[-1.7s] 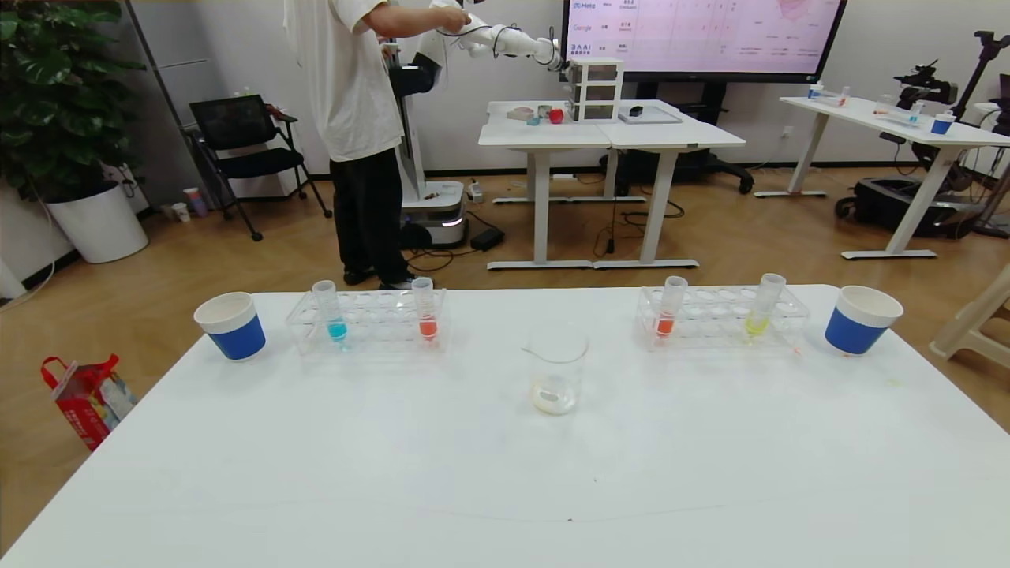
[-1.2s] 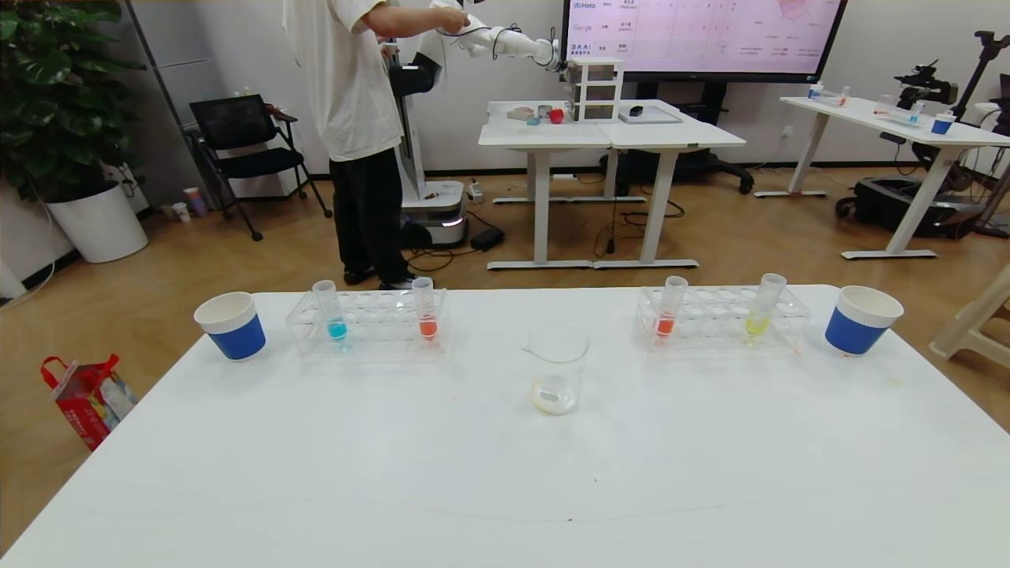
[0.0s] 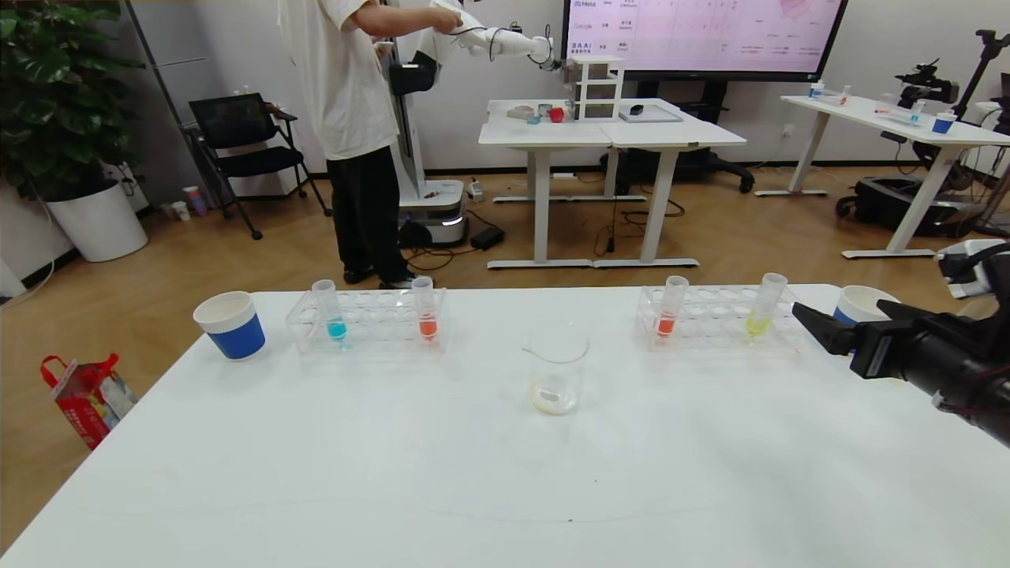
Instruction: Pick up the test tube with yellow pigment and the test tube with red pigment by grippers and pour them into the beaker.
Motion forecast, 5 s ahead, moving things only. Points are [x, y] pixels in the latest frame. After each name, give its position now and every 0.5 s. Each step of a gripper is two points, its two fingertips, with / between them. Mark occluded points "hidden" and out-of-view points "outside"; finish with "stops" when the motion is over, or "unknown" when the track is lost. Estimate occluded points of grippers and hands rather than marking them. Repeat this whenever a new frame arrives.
test tube with yellow pigment: [764, 308] [764, 308] [764, 308] [765, 305] [768, 297] [772, 289] [758, 270] [705, 252] [652, 234] [614, 253] [598, 267]
robot's right gripper: [808, 299]/[887, 299] [760, 289]/[827, 291] [742, 280]/[799, 281] [733, 276]/[788, 275] [747, 274]/[760, 273] [747, 269]/[762, 268] [755, 239]/[771, 238] [722, 204]/[739, 200] [640, 194]/[657, 183] [576, 233]/[589, 216] [567, 259]/[578, 240]

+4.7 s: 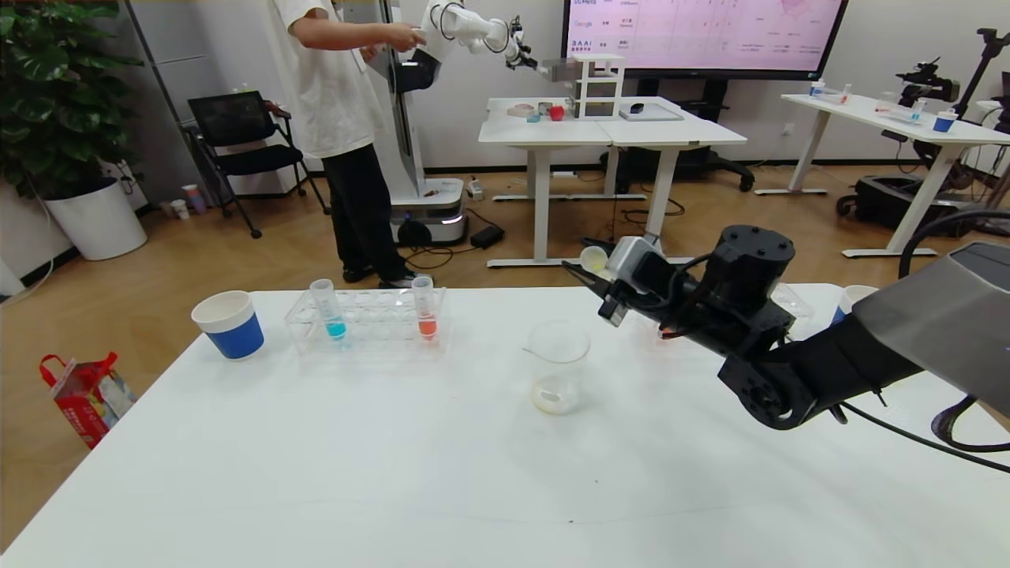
test tube with yellow pigment: [597, 265] [595, 271] [579, 286] [579, 284] [573, 290] [575, 291] [578, 292] [602, 281] [627, 270] [655, 259] [742, 247]
robot's right gripper: [569, 252]/[581, 234] [561, 266]/[570, 245] [547, 282]/[552, 261] [546, 287]/[549, 268] [541, 296]/[542, 279] [543, 306]/[543, 291] [546, 302]/[546, 288] [546, 300]/[547, 283] [578, 242]/[591, 221] [627, 229]/[647, 222] [723, 199]/[743, 199]

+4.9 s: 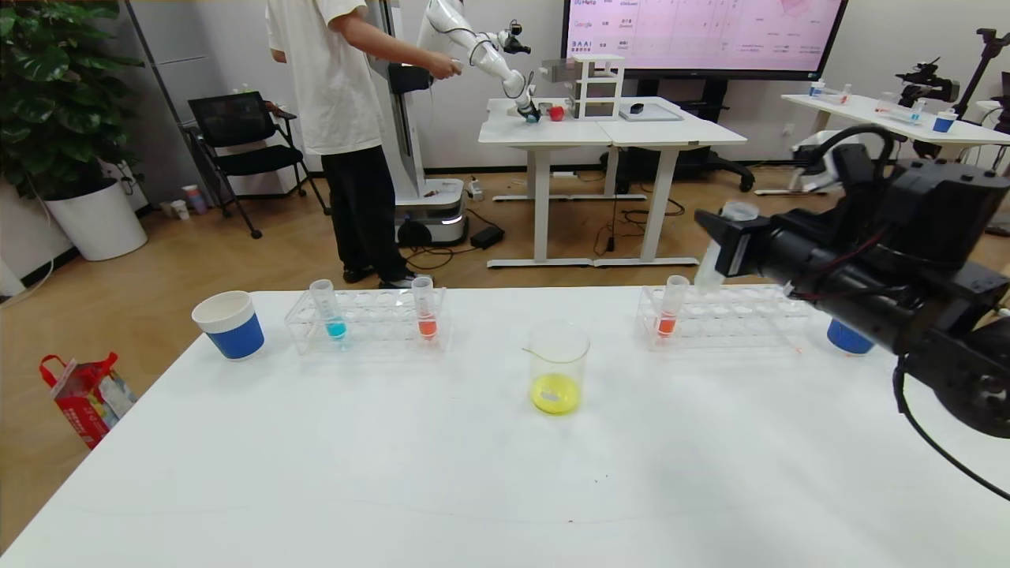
test tube with yellow pigment: [723, 248] [869, 239] [886, 261] [893, 285] [887, 297] [882, 308] [877, 317] stops
robot's right gripper: [705, 206]/[724, 205] [855, 198]/[877, 199] [899, 227]/[921, 229] [886, 250]/[907, 252] [881, 261]/[902, 263] [870, 267]/[911, 273] [848, 245]/[921, 252] [792, 198]/[864, 199] [866, 138]/[958, 141] outside outside

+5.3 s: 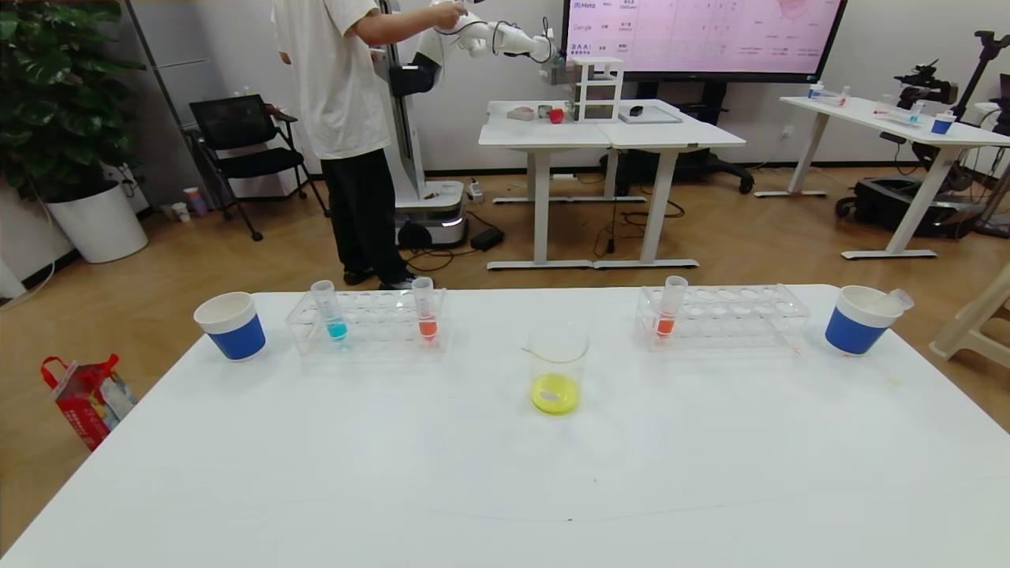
robot's left gripper: outside outside outside outside/[54, 557] [65, 328]/[180, 335] [247, 298]/[335, 298] [361, 313]/[432, 312] [388, 300]/[453, 299] [396, 299]/[458, 297] [401, 296]/[456, 295] [420, 292]/[437, 291]

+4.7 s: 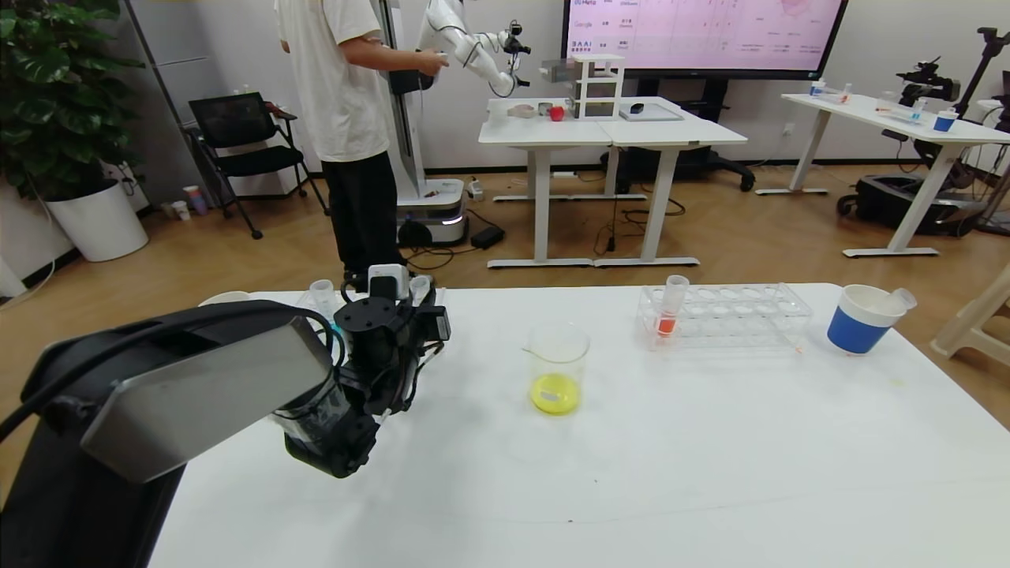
test tube with red pigment: [426, 311] [425, 303] [423, 285] [441, 262] [492, 256] [543, 267] [548, 262] [543, 267] [544, 270] stops
robot's left gripper: [422, 293]/[434, 292] [420, 290]/[437, 290] [413, 261]/[430, 261] [430, 238]/[448, 240] [501, 231]/[518, 240] [554, 251]/[567, 269] [562, 245]/[572, 266] [554, 251]/[561, 272] [560, 265]/[565, 285] stops

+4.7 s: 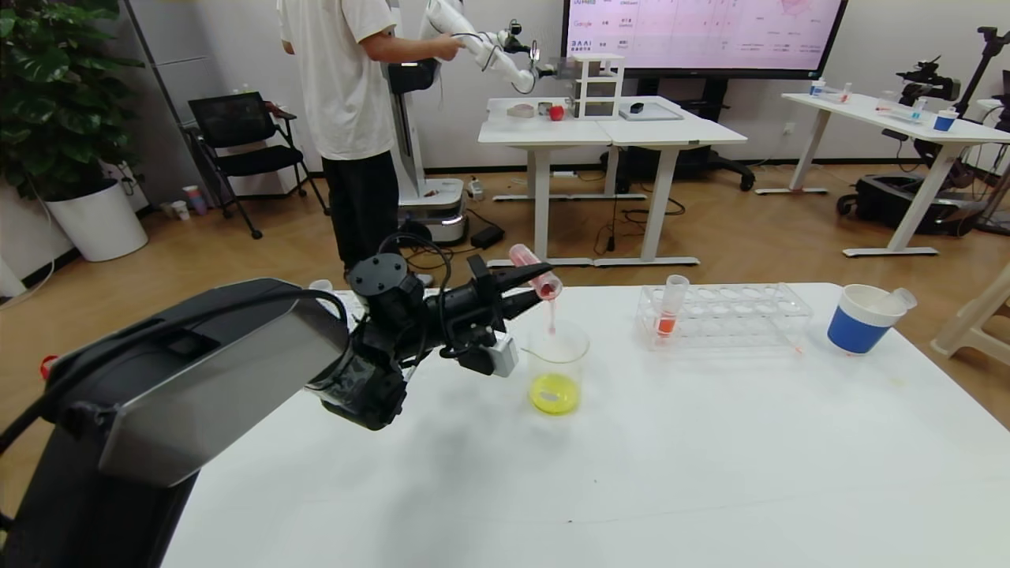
test tube with red pigment: [535, 271] [538, 272] [541, 274] [542, 272] [508, 237] [470, 209] [406, 217] [317, 230] [213, 229] [173, 256] [207, 289]
robot's left gripper: [556, 270]/[559, 287] [561, 277]/[562, 292] [566, 276]/[567, 290] [567, 279]/[568, 293] [557, 250]/[562, 267] [467, 170]/[486, 180] [397, 185]/[417, 184] [307, 213]/[327, 209] [179, 206]/[200, 201] [159, 238]/[179, 233] [195, 272]/[213, 267]

